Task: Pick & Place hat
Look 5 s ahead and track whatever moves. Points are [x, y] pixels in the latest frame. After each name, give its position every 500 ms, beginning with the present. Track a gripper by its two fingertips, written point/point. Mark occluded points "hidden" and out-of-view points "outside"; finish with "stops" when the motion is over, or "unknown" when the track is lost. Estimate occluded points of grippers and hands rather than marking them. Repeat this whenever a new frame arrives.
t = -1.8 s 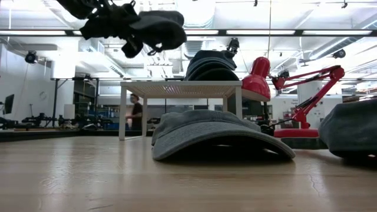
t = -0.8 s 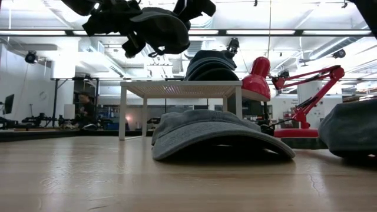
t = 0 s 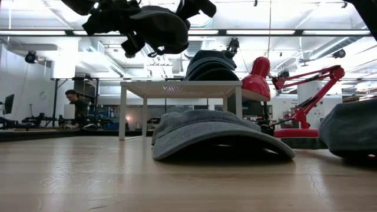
dark olive baseball cap: [161, 29] [161, 32] [162, 31] [161, 34] [159, 43] [158, 55] [161, 64] [161, 66] stops
robot's left gripper: [141, 6]/[140, 4] [142, 17]/[138, 6] [136, 35]/[135, 25] [118, 49]/[118, 41] [111, 57]/[112, 50] [112, 62]/[112, 56] [110, 48]/[109, 42] [112, 32]/[109, 24] [108, 30]/[106, 22] stops
robot's right gripper: [174, 23]/[174, 23] [177, 24]/[177, 24] [176, 23]/[176, 23] [171, 21]/[171, 21] [166, 29]/[166, 29] [165, 42]/[165, 42] [167, 53]/[167, 53] [168, 57]/[168, 57] [168, 55]/[168, 55] [170, 58]/[170, 58] [167, 55]/[167, 55]

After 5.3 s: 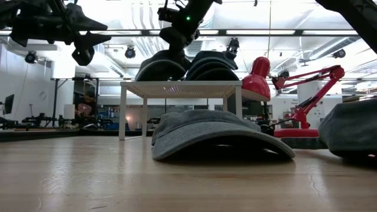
robot's left gripper: [108, 30]/[105, 21] [108, 29]/[105, 20] [108, 29]/[105, 20] [107, 34]/[104, 24] [105, 37]/[103, 28] [105, 38]/[103, 28] [106, 38]/[103, 28] [105, 36]/[102, 27] [94, 21]/[87, 10] outside outside
robot's right gripper: [169, 57]/[169, 57] [170, 59]/[171, 58] [170, 59]/[172, 57] [170, 44]/[173, 42] [159, 38]/[161, 37] [161, 56]/[162, 55] [167, 59]/[169, 58] [169, 39]/[172, 38] [192, 30]/[194, 30] [212, 26]/[215, 29] [222, 14]/[228, 20]

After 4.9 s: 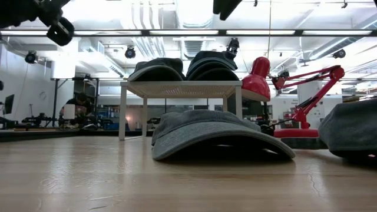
gray baseball cap: [217, 135] [217, 135] [217, 135] [218, 135] [221, 135] [209, 135] [188, 135] [182, 132] [184, 135] stops
robot's left gripper: outside outside outside stops
robot's right gripper: [219, 15]/[224, 20] [239, 34]/[249, 39] [239, 85]/[251, 87] [246, 114]/[258, 114] [239, 146]/[256, 146] [241, 148]/[246, 149] [234, 139]/[234, 139] [223, 109]/[223, 109] [224, 115]/[228, 116] [214, 112]/[231, 117] [213, 147]/[233, 148]

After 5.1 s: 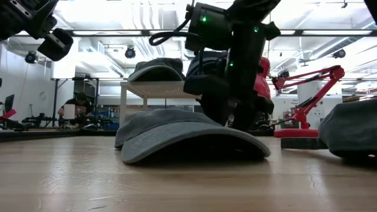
gray baseball cap: [186, 136] [197, 135] [187, 111] [154, 43] hidden [150, 3] [149, 13] [149, 30] [150, 45] [155, 53] [160, 58]
robot's right gripper: [215, 153]/[235, 153] [227, 147]/[230, 147] [216, 101]/[216, 101] [193, 14]/[193, 14] outside outside outside [147, 9]/[147, 9] [161, 26]/[161, 26] [170, 36]/[170, 36] [179, 45]/[179, 45]

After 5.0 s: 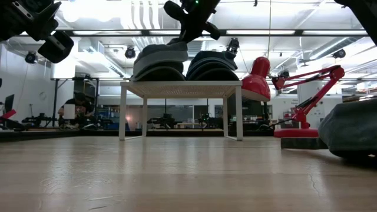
robot's left gripper: [59, 4]/outside [59, 4]/outside [59, 4]/outside [59, 4]/outside [61, 5]/outside [65, 7]/outside [71, 11]/outside stops
robot's right gripper: [179, 45]/[179, 45] [178, 47]/[183, 48] [178, 43]/[188, 45] [179, 36]/[187, 39] [176, 38]/[183, 39] [178, 42]/[184, 44] [171, 54]/[178, 56] [173, 55]/[176, 56] [174, 47]/[174, 47] [175, 49]/[175, 49] [173, 54]/[176, 55]

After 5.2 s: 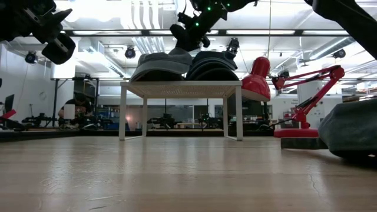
gray-green baseball cap: [357, 130] [357, 130] [357, 130] [357, 130] [357, 130] [357, 130] [357, 130] [358, 131] [308, 91] [257, 52] [227, 28]
robot's left gripper: [71, 11]/outside [71, 11]/outside [71, 11]/outside [74, 13]/outside [75, 14]/[64, 1] [78, 16]/[68, 4] [79, 17]/[68, 4] [79, 17]/[68, 4] [78, 15]/[69, 1] [84, 13]/outside outside
robot's right gripper: [174, 53]/[179, 54] [174, 28]/[180, 29] [196, 19]/[199, 23] outside outside outside outside outside outside outside outside

